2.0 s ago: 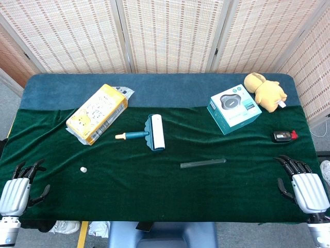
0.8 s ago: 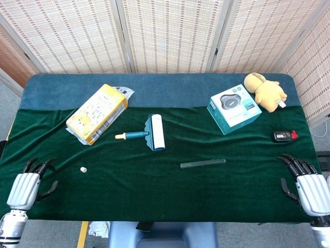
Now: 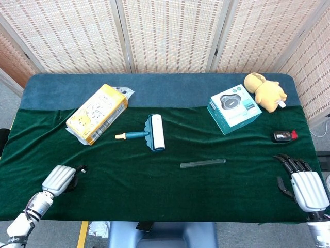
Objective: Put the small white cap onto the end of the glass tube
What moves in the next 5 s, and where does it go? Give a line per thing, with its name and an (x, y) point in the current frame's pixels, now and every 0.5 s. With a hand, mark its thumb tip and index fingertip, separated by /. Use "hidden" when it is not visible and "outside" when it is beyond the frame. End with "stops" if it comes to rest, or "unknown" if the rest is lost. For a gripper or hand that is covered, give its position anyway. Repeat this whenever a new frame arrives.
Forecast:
small white cap: (84, 169) (84, 169) (80, 170) (79, 170) (76, 169) (71, 170) stops
left robot hand: (78, 176)/(86, 168) (80, 175)/(87, 166) (77, 176)/(84, 167) (76, 175)/(83, 167) (73, 174)/(79, 166) (66, 175)/(73, 167) (64, 174)/(71, 165) (69, 176)/(74, 165) (71, 175)/(74, 165) stops

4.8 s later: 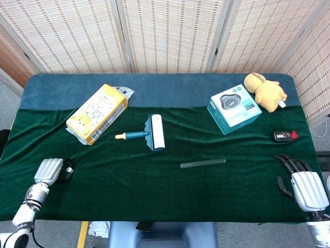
small white cap: (70, 169) (70, 169) (70, 169) (78, 170) (79, 174) (79, 175) (78, 174) (77, 172) (93, 165) (110, 162) (123, 167)
clear glass tube: (203, 163) (203, 163) (203, 163) (203, 163) (203, 163) (203, 163) (201, 163) (199, 163) (184, 164) (169, 166) (157, 168)
left robot hand: (70, 173)/(72, 165) (71, 173)/(72, 165) (71, 171)/(71, 164) (80, 172)/(79, 165) (81, 176)/(81, 169) (80, 178)/(80, 170) (79, 177)/(79, 169) (78, 175)/(78, 167) (93, 167)/(93, 160) (109, 165)/(109, 157) (122, 170)/(122, 162)
right robot hand: (279, 177)/(273, 156) (278, 177)/(273, 157) (273, 176)/(267, 156) (240, 172)/(235, 155) (219, 169)/(212, 154) (208, 168)/(202, 156) (204, 167)/(199, 156) (200, 166)/(196, 155) (184, 167)/(181, 158) (167, 168)/(165, 161) (154, 171)/(152, 164)

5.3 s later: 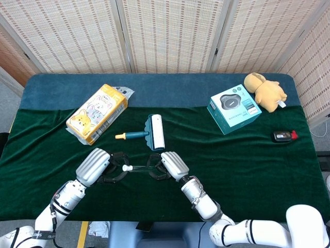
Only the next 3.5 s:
small white cap: (127, 168) (127, 168) (128, 168) (128, 169) (127, 169) (141, 168) (160, 168) (161, 168)
clear glass tube: (153, 168) (153, 168) (152, 168) (150, 168) (150, 167) (162, 165) (179, 163) (181, 164)
left robot hand: (126, 171)/(127, 163) (126, 171)/(127, 163) (128, 172)/(128, 164) (128, 172)/(128, 164) (126, 172)/(126, 160) (116, 170)/(120, 140) (102, 166)/(104, 138) (98, 167)/(100, 138)
right robot hand: (150, 172)/(147, 164) (149, 171)/(147, 164) (147, 171)/(146, 163) (145, 171)/(144, 164) (147, 171)/(146, 164) (164, 168)/(162, 160) (183, 166)/(181, 157) (186, 166)/(184, 156)

